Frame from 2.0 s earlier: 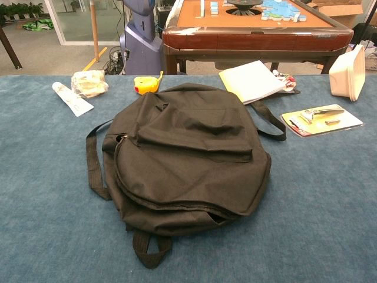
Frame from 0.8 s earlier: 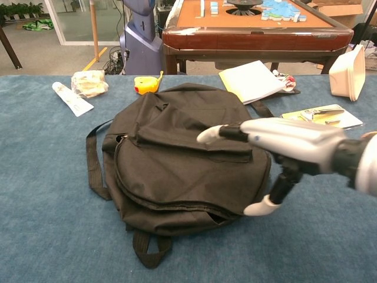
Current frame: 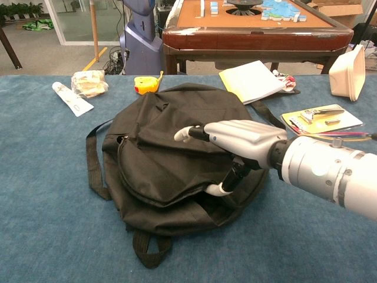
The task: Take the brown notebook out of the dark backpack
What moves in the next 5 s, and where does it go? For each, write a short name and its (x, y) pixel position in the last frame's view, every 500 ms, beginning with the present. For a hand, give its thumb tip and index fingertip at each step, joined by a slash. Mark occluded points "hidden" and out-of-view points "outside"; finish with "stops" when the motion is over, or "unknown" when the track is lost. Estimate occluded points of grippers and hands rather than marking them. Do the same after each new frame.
dark backpack: (183, 163) (183, 163) (182, 163) (182, 162) (181, 155) (178, 150) (175, 169) (174, 177) (174, 178) (175, 177) (178, 175)
brown spiral notebook: hidden hidden (197, 146) (197, 146) (197, 145) (195, 146) (194, 160) (194, 165) stops
left robot hand: outside outside outside outside (74, 122)/(106, 108) (134, 152)/(152, 139) (140, 170)/(156, 158) (142, 187)/(166, 171) (148, 190)/(188, 161) (157, 194)/(202, 163) (162, 194)/(205, 163)
right robot hand: (204, 188)/(175, 139) (206, 183)/(191, 176) (200, 149)/(190, 146) (197, 100)/(190, 93) (191, 82)/(185, 76) (181, 72)/(177, 63) (199, 82)/(194, 74) (203, 93)/(197, 85) (204, 94)/(199, 86) (208, 91)/(203, 84) (212, 87)/(209, 81)

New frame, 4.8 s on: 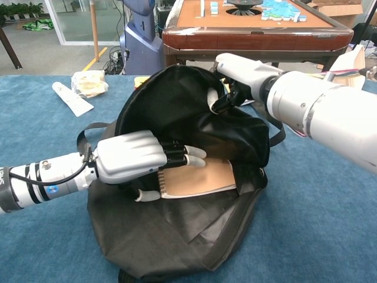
dark backpack: (177, 176) (180, 173) (181, 171) (181, 169) (182, 168) (183, 167) (183, 169) (182, 173) (182, 177) stops
brown spiral notebook: (194, 166) (197, 165) (199, 161) (201, 157) (200, 159) (197, 156) (183, 128) (131, 73) (80, 44) (81, 47) (93, 91)
left robot hand: (160, 195)/(205, 164) (165, 193)/(205, 162) (171, 188)/(202, 162) (177, 176)/(195, 165) (180, 168)/(193, 165) (179, 152)/(191, 152) (159, 99)/(178, 93) (123, 40)/(144, 31) outside (60, 0)/(80, 3) (90, 59)/(107, 52)
right robot hand: (211, 89)/(207, 83) (215, 85)/(212, 80) (216, 85)/(213, 79) (218, 85)/(215, 80) (225, 83)/(221, 78) (231, 82)/(227, 77) (233, 87)/(230, 81) (226, 103)/(219, 91) (228, 132)/(209, 94) (283, 133)/(252, 64) (325, 110)/(303, 45)

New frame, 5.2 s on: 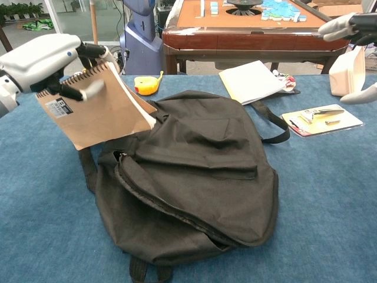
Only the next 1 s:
brown spiral notebook: (97, 108) (96, 172) (96, 172)
left robot hand: (103, 83)/(118, 72) (87, 106)/(106, 60) outside
right robot hand: (341, 100)/(323, 38) (373, 106)/(356, 41) outside

